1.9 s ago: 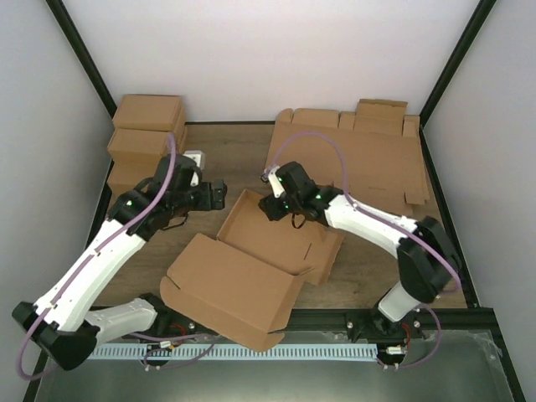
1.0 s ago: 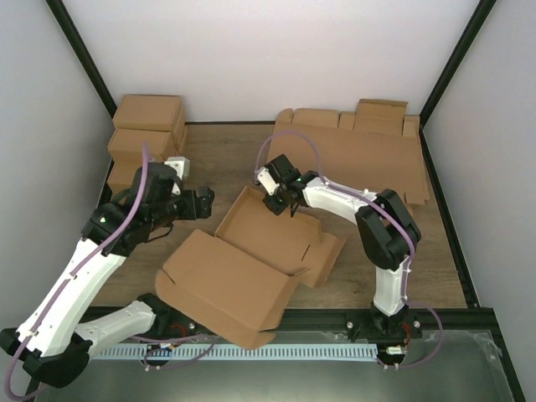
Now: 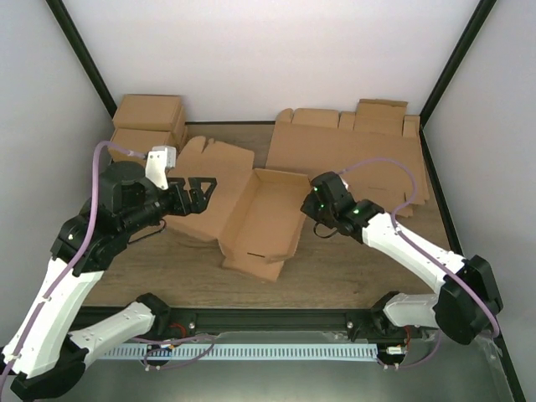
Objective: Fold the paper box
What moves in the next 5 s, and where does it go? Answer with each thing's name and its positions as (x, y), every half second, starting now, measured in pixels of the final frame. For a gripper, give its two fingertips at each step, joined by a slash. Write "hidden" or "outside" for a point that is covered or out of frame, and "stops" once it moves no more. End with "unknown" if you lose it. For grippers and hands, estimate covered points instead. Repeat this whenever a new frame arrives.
brown cardboard box with hinged lid: (241, 203) (245, 205) (247, 207) (247, 208) (250, 207) (258, 193) (264, 202) (268, 200) stops
robot's left gripper: (184, 180)/(215, 181) (197, 212)/(225, 208) (209, 260)/(230, 249) (213, 267)/(232, 254) (206, 249)/(225, 236) (204, 243)/(225, 230) (204, 251)/(224, 236) (203, 247)/(226, 234) (223, 239)/(244, 235) (257, 262)/(275, 266) (272, 264)/(285, 283)
robot's right gripper: (308, 203)/(308, 204) (300, 206)/(321, 218) (296, 194)/(318, 189) (297, 199)/(310, 193) (305, 200)/(307, 199) (319, 203)/(320, 202) (310, 221)/(322, 220) (300, 244)/(311, 243) (297, 257)/(309, 256) stops

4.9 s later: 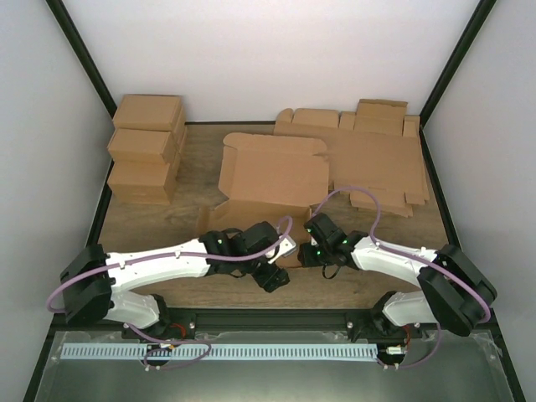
robot's left gripper: (274, 263)/(288, 281) (273, 267)/(277, 283) (272, 274)/(273, 282) (271, 264)/(273, 274) (271, 257)/(273, 266) (270, 266)/(270, 266) (272, 265)/(272, 266) (277, 254)/(279, 266) (228, 204)/(249, 213) (187, 224)/(198, 218) (201, 249)/(206, 243)
robot's right gripper: (298, 257)/(310, 256) (300, 256)/(312, 254) (301, 251)/(315, 249) (301, 247)/(314, 246) (301, 248)/(314, 247) (303, 240)/(316, 239) (306, 233)/(315, 232) (313, 233)/(313, 233) (321, 230)/(322, 229) stops

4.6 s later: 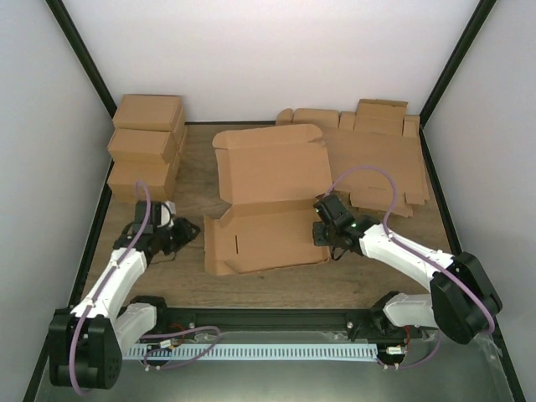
robot's left gripper: (191, 234)/(199, 228) (204, 250)/(210, 243) (213, 240)/(217, 231) (214, 235)/(217, 228) (224, 238)/(227, 231) (230, 238)/(238, 230) (233, 243)/(247, 238) (224, 248)/(243, 242) stops
robot's right gripper: (322, 231)/(323, 231) (318, 230)/(319, 230) (315, 229)/(316, 229) (315, 230)/(316, 230) (315, 231)/(316, 231) (316, 233)/(317, 233) (317, 235)/(318, 235) (315, 235)/(319, 235) (305, 233)/(322, 231) (272, 250)/(290, 234) (258, 291)/(266, 263)

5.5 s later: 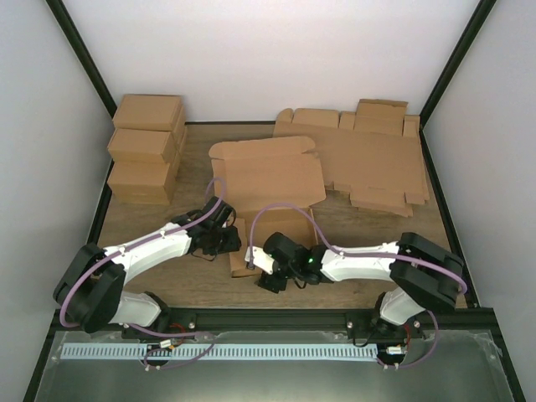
brown cardboard box with hinged lid: (270, 203) (269, 202) (271, 199) (270, 199) (273, 201) (276, 198) (281, 205) stops
robot's left gripper: (228, 246)/(240, 244) (228, 245)/(241, 243) (226, 249)/(240, 247) (224, 249)/(227, 249) (226, 250)/(227, 250) (232, 252)/(233, 252) (234, 254)/(241, 254) (223, 256)/(243, 255) (203, 220)/(227, 213) (198, 189)/(221, 181) (220, 162)/(236, 159)
robot's right gripper: (256, 282)/(262, 261) (255, 276)/(262, 262) (255, 273)/(264, 260) (253, 270)/(266, 250) (261, 243)/(275, 231) (257, 242)/(258, 242) (240, 249)/(240, 249) (237, 247)/(237, 247) stops

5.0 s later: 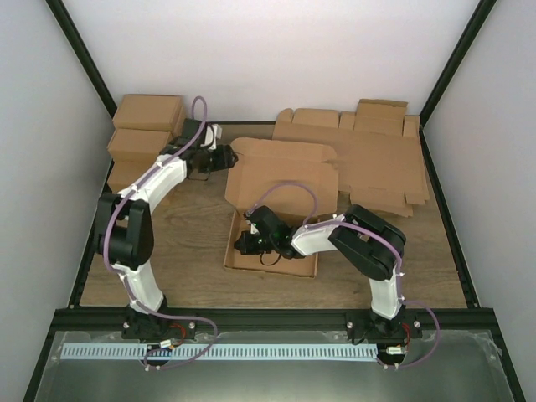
brown cardboard box with hinged lid: (279, 206) (277, 206) (276, 205) (276, 206) (276, 209) (277, 213) (267, 202) (262, 193) (266, 199) (267, 203) (269, 208)
robot's left gripper: (221, 161)/(236, 157) (230, 161)/(239, 160) (235, 164)/(236, 164) (223, 175)/(224, 175) (223, 197)/(224, 197) (228, 207)/(229, 207) (218, 194)/(219, 194) (215, 180)/(216, 180) (221, 191)/(222, 191) (223, 195)/(224, 195) (223, 204)/(224, 204)
robot's right gripper: (235, 246)/(235, 246) (234, 245)/(234, 245) (234, 245)/(234, 245) (234, 244)/(234, 244) (235, 245)/(235, 245) (238, 247)/(238, 247) (230, 229)/(230, 229) (224, 215)/(224, 215) (227, 225)/(227, 225) (228, 228)/(228, 228) (233, 224)/(233, 224)

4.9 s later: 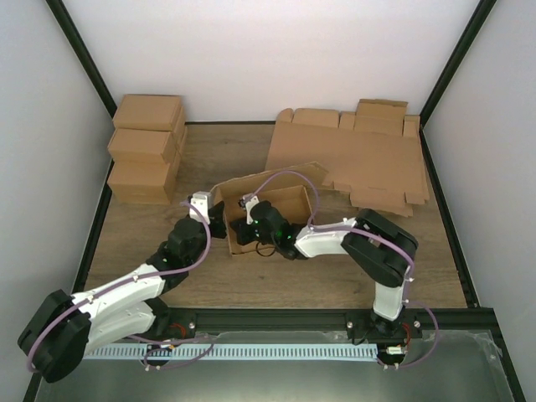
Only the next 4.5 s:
brown cardboard box with hinged lid: (269, 207) (267, 214) (266, 217) (265, 217) (263, 218) (263, 217) (265, 216) (265, 215) (266, 212) (268, 211)
robot's right gripper: (231, 224)/(231, 224) (266, 229)/(268, 227) (309, 206)/(331, 200) (304, 205)/(327, 197) (302, 209)/(312, 204) (295, 211)/(306, 206) (299, 212)/(310, 211) (300, 214)/(312, 213) (304, 205)/(309, 205) (303, 202)/(307, 202)

